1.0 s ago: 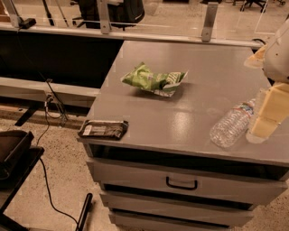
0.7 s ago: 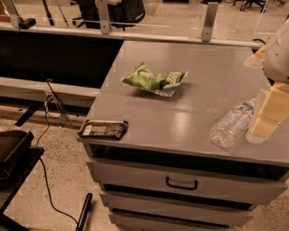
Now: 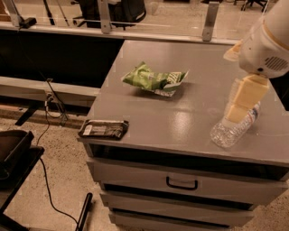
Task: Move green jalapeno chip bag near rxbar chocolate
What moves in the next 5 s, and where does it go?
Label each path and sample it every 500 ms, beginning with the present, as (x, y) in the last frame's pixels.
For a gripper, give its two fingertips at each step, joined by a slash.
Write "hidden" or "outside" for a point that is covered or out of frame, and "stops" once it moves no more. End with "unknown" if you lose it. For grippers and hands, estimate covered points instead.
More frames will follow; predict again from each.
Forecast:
green jalapeno chip bag: (154, 81) (154, 81) (154, 81) (153, 82) (149, 86) (148, 86) (147, 85) (147, 83) (144, 82) (138, 89) (131, 97)
robot gripper with yellow fingers: (228, 125)/(225, 57) (193, 111)/(192, 54) (168, 105)/(170, 59) (154, 102)/(156, 69) (149, 96)/(150, 82) (150, 93)/(151, 85) (150, 90)/(151, 84) (150, 85)/(151, 80) (147, 83)/(148, 78) (142, 90)/(143, 85) (136, 98)/(136, 92)

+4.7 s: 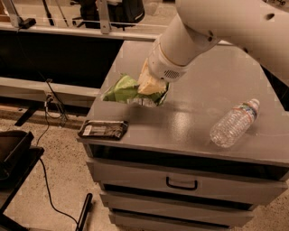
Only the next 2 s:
green jalapeno chip bag: (136, 92) (128, 100) (126, 111) (126, 119) (126, 119)
robot gripper with yellow fingers: (140, 93)/(141, 88) (134, 101)/(134, 94) (134, 118)/(127, 87) (139, 134)/(125, 74) (148, 137)/(131, 65)

